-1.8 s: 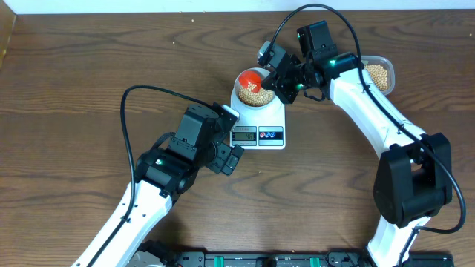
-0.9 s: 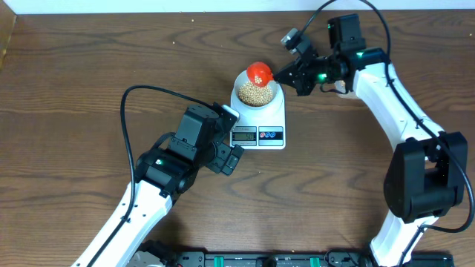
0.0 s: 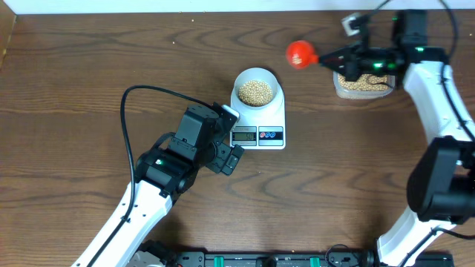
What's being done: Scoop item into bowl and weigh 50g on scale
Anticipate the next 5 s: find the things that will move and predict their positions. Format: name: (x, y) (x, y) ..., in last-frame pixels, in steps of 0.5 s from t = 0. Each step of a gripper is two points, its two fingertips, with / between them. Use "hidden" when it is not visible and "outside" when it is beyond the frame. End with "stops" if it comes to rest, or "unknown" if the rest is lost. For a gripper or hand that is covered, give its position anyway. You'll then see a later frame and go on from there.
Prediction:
red measuring scoop: (307, 56) (367, 58) (379, 70) (379, 79) (378, 87) stops
robot's right gripper: (325, 58)/(325, 58) (374, 62)/(374, 62) (382, 71)/(383, 71) (378, 72)/(382, 71) (365, 67)/(393, 80) (361, 74)/(390, 91) (379, 45)/(416, 56) (403, 65)/(450, 76) (415, 85)/(470, 93) (398, 113)/(447, 118) (384, 133)/(430, 137)

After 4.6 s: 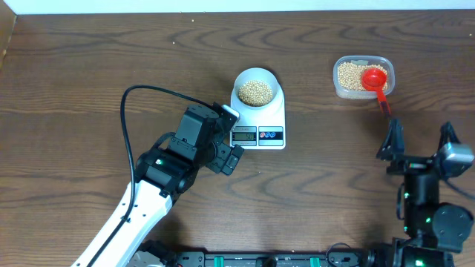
robot's left gripper: (208, 126)/(239, 147) (208, 126)/(239, 147) (208, 126)/(239, 147) (208, 126)/(239, 147) (208, 126)/(239, 147) (208, 126)/(239, 147) (208, 126)/(239, 147) (206, 125)/(238, 146) (180, 123)/(221, 146) (174, 137)/(214, 155) (166, 143)/(206, 156)
robot's right gripper: (394, 118)/(443, 123) (383, 135)/(428, 140) (376, 146)/(417, 153) stops

